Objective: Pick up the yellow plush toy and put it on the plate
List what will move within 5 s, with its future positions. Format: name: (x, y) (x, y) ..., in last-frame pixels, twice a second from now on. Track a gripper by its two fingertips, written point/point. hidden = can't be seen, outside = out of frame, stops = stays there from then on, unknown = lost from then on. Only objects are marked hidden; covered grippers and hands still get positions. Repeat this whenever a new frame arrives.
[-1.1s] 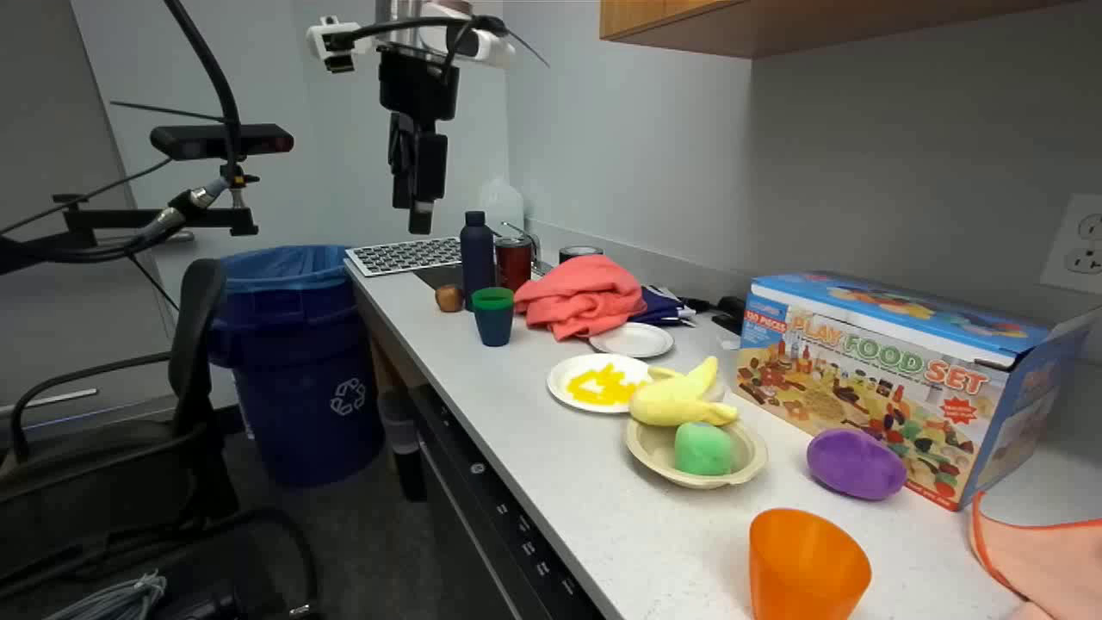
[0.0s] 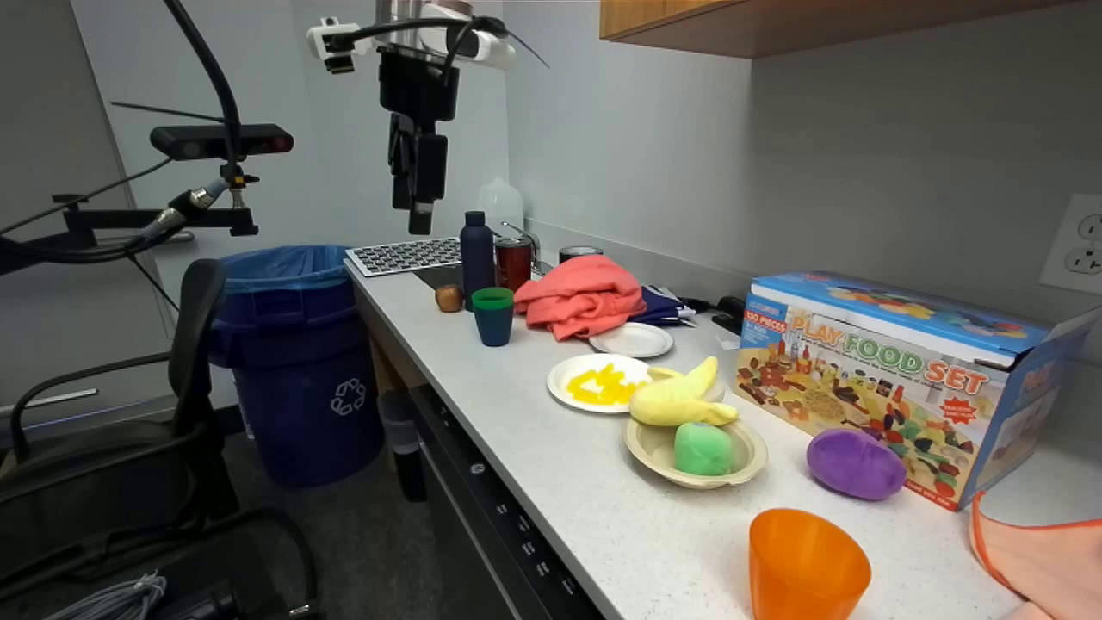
yellow plush banana: (680, 398) (680, 398) (680, 398) (680, 398) (682, 399) (684, 400) (679, 376) (668, 332) (653, 293) (626, 285) (629, 305)
gripper: (421, 232)/(405, 210) (421, 233)/(405, 210) (548, 292)/(523, 265) (647, 353)/(613, 328) (678, 397)/(644, 374) (680, 425)/(650, 400) (677, 399)/(664, 390) (668, 368)/(664, 365) (637, 293)/(633, 291) (612, 290)/(609, 288) (621, 313)/(616, 311)

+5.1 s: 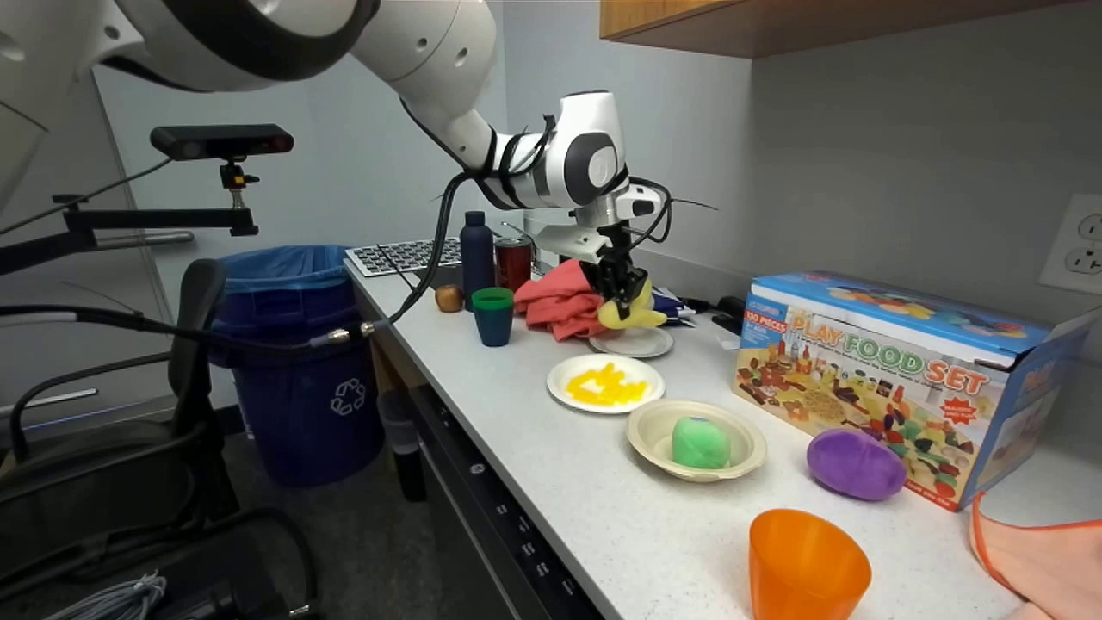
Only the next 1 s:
gripper: (625, 316)/(614, 313) (629, 313)/(599, 302) (584, 292)/(548, 279)

